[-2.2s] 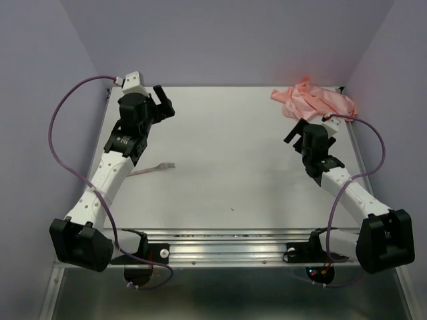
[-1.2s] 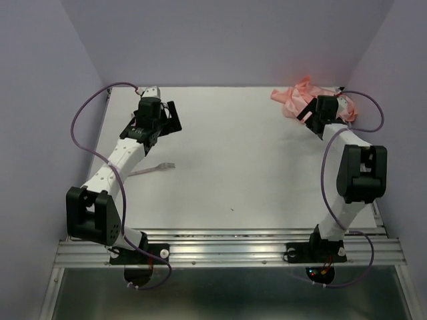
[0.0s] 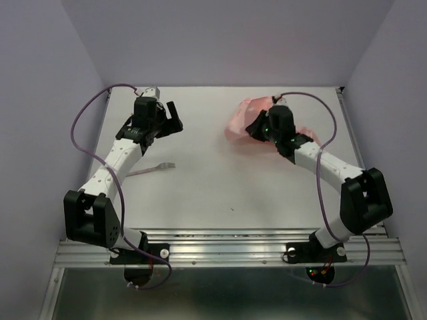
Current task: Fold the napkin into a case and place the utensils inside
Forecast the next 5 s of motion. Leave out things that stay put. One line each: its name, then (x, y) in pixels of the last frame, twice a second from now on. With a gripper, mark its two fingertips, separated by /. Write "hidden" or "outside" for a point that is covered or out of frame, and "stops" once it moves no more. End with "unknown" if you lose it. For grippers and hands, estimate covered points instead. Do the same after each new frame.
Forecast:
pink satin napkin: (266, 127) (242, 157) (242, 157) (242, 157) (242, 157) (242, 156) (240, 154) (243, 98) (244, 108) (244, 143) (244, 142)
robot's left gripper: (162, 130)/(182, 124) (178, 138)/(195, 135) (205, 151)/(217, 149) (209, 150)/(215, 149) (214, 145)/(214, 145) (214, 141)/(214, 141) (214, 140)/(214, 140) (191, 56)/(191, 56) (182, 73)/(182, 73) (187, 160)/(187, 160) (186, 158)/(186, 158)
robot's right gripper: (249, 127)/(250, 128) (259, 152)/(272, 156) (281, 150)/(293, 157) (280, 151)/(293, 157) (280, 155)/(292, 161) (299, 154)/(308, 162) (297, 153)/(297, 153) (314, 67)/(314, 67) (318, 90)/(318, 90) (295, 171)/(303, 180) (295, 178)/(303, 187)

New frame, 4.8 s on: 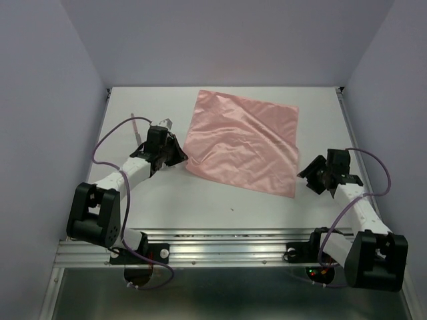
robot's right gripper: (297, 175)/(305, 183) (288, 187)/(297, 197) (286, 187)/(289, 191) (293, 188)/(293, 188) (294, 188)/(299, 195) (290, 185)/(295, 191) (291, 182)/(298, 189) (291, 183)/(292, 185) (297, 188)/(297, 188) (295, 188)/(302, 195) (291, 188)/(301, 195)

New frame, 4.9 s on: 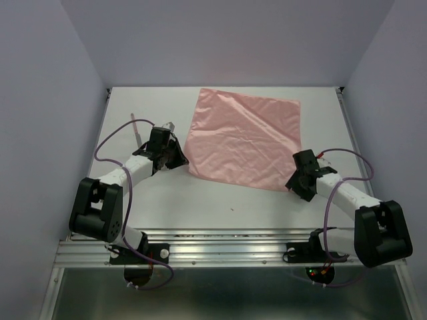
pink satin napkin: (247, 141) (247, 140) (247, 138) (248, 120) (262, 105) (266, 125) (244, 167) (247, 157) (245, 144) (245, 150) (245, 154)
robot's left gripper: (188, 162)/(188, 162) (188, 162)/(188, 162) (188, 162)/(188, 162) (185, 106)/(185, 106) (164, 69)/(164, 69) (145, 76)/(145, 76) (179, 93)/(179, 93) (190, 106)/(190, 106) (189, 97)/(189, 97) (187, 123)/(187, 123) (193, 154)/(193, 154)
robot's right gripper: (290, 188)/(301, 195) (291, 184)/(298, 190) (297, 184)/(297, 184) (323, 115)/(323, 115) (379, 68)/(379, 68) (418, 76)/(418, 76) (330, 103)/(330, 103) (311, 104)/(311, 104) (303, 98)/(303, 98) (306, 125)/(306, 125) (305, 157)/(305, 157)

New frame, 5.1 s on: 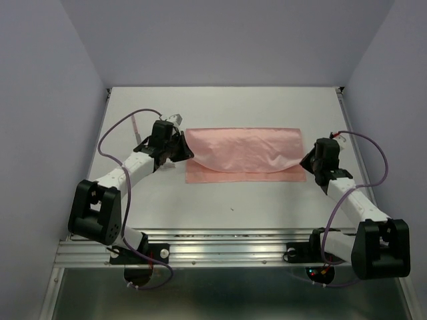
pink satin napkin: (245, 155) (245, 156) (246, 157) (247, 158) (248, 159) (248, 161) stops
robot's left gripper: (193, 154)/(193, 154) (191, 151)/(191, 151) (192, 168)/(192, 168) (191, 159)/(191, 159) (191, 171)/(191, 171) (189, 162)/(189, 162) (191, 174)/(191, 174) (191, 176)/(191, 176) (191, 174)/(191, 174) (184, 180)/(197, 175) (219, 139)/(223, 138)
robot's right gripper: (305, 159)/(305, 159) (309, 163)/(309, 163) (309, 174)/(309, 174) (312, 167)/(312, 167) (308, 181)/(308, 181) (315, 170)/(315, 170) (313, 179)/(313, 179) (313, 180)/(313, 180) (314, 181)/(314, 181) (307, 173)/(319, 185) (269, 140)/(271, 141)

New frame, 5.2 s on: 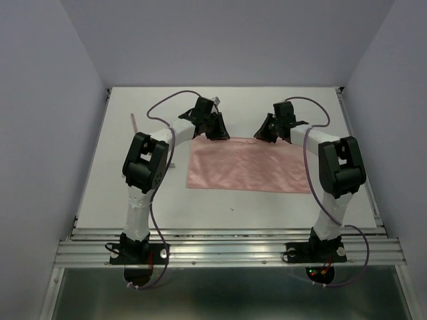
robot's left gripper: (226, 138)/(229, 137) (226, 142)/(228, 142) (224, 142)/(226, 142) (213, 141)/(215, 140) (194, 138)/(195, 137) (192, 134)/(196, 133) (187, 155)/(191, 153) stops
robot's right gripper: (254, 136)/(256, 137) (252, 137)/(253, 138) (286, 140)/(287, 141) (301, 145)/(302, 146) (301, 145)/(302, 146) (302, 143)/(305, 146) (307, 159)/(313, 165) (306, 165)/(312, 170) (300, 167)/(306, 170) (304, 169)/(304, 169) (303, 166)/(303, 166)

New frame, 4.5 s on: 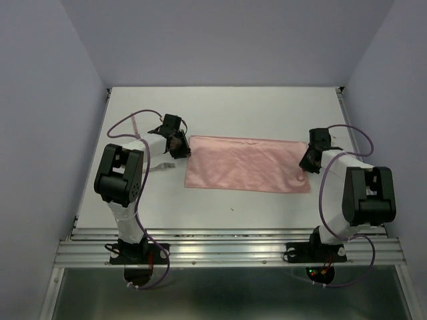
pink satin napkin: (248, 164) (246, 164) (245, 164) (240, 164) (229, 163) (225, 163) (226, 163) (226, 163) (224, 163) stops
robot's left gripper: (186, 156)/(191, 154) (188, 156)/(192, 155) (190, 155)/(194, 154) (191, 155)/(195, 153) (191, 155)/(195, 153) (182, 155)/(185, 154) (190, 162)/(190, 162) (201, 163)/(201, 163) (199, 163)/(199, 163) (192, 162)/(192, 162) (192, 162)/(192, 162)
robot's right gripper: (304, 169)/(304, 169) (304, 167)/(304, 167) (299, 159)/(299, 159) (286, 158)/(286, 158) (239, 152)/(239, 152) (231, 152)/(231, 152) (232, 153)/(232, 153) (227, 155)/(227, 155) (212, 151)/(212, 151) (210, 155)/(210, 155) (202, 154)/(202, 154)

